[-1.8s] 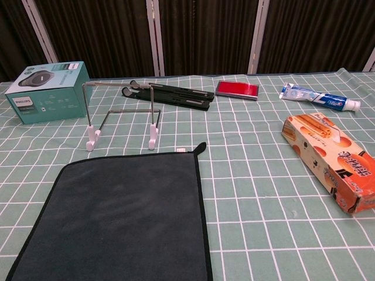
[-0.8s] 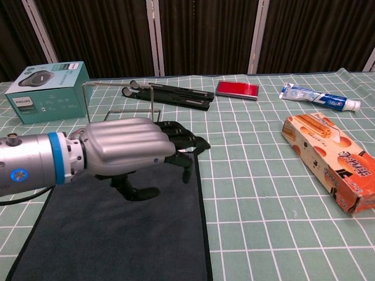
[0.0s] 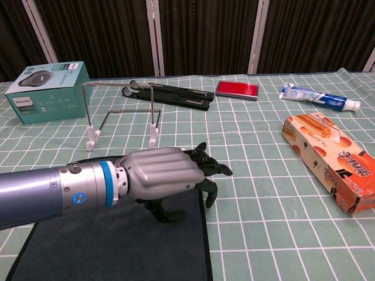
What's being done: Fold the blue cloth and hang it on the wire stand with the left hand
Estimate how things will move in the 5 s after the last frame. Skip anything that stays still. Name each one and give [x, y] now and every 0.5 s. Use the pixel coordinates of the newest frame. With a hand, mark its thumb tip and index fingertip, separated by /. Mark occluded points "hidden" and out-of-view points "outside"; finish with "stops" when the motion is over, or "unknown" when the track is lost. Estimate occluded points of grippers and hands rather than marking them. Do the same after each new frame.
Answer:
blue and dark grey cloth: [119, 220] [119, 220] [119, 220] [118, 219] [118, 219] [108, 218] [94, 218] [84, 218] [77, 218] [74, 218] [74, 218]
left robot hand: [186, 215]/[208, 207] [189, 214]/[207, 206] [187, 212]/[201, 206] [185, 207]/[193, 205] [183, 204]/[190, 203] [152, 201]/[161, 198] [101, 206]/[112, 202] [70, 210]/[82, 206] [47, 212]/[59, 208] [34, 222]/[59, 208] [24, 214]/[78, 170]

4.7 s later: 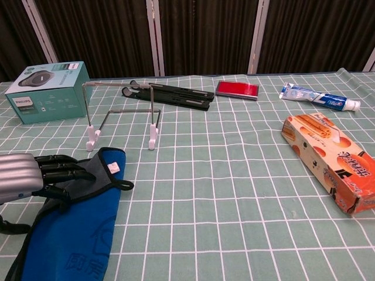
left robot hand: [30, 229]/[63, 208] [25, 205]/[88, 150] [93, 181]/[123, 166] [114, 191]/[139, 184] [117, 189]/[127, 187] [113, 184]/[120, 182] [83, 170]/[89, 166] [55, 179]/[92, 132] [52, 169]/[99, 104] [76, 163]/[107, 124] [97, 161]/[117, 142]

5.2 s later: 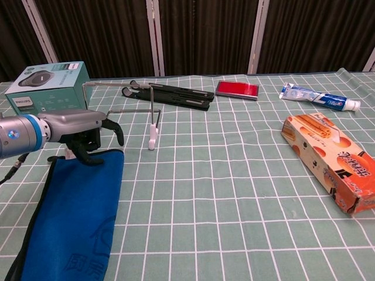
blue and dark grey cloth: [73, 218] [73, 218] [74, 218] [74, 218] [73, 215] [76, 203] [86, 140] [95, 96] [106, 70] [114, 76] [118, 89]
left robot hand: [104, 161]/[122, 145] [109, 167]/[125, 154] [112, 167]/[124, 157] [111, 163]/[120, 159] [105, 158]/[112, 154] [89, 128]/[98, 124] [62, 61]/[73, 57] [82, 24]/[93, 19] outside [112, 7]/[124, 3] [122, 24]/[133, 20]

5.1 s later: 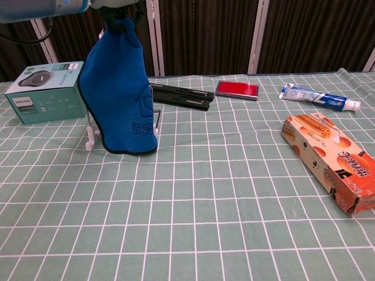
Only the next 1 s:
blue and dark grey cloth: [119, 92] [120, 104] [119, 109]
left robot hand: [125, 28]/[135, 25] [130, 57]/[139, 51] [128, 79]/[158, 47]

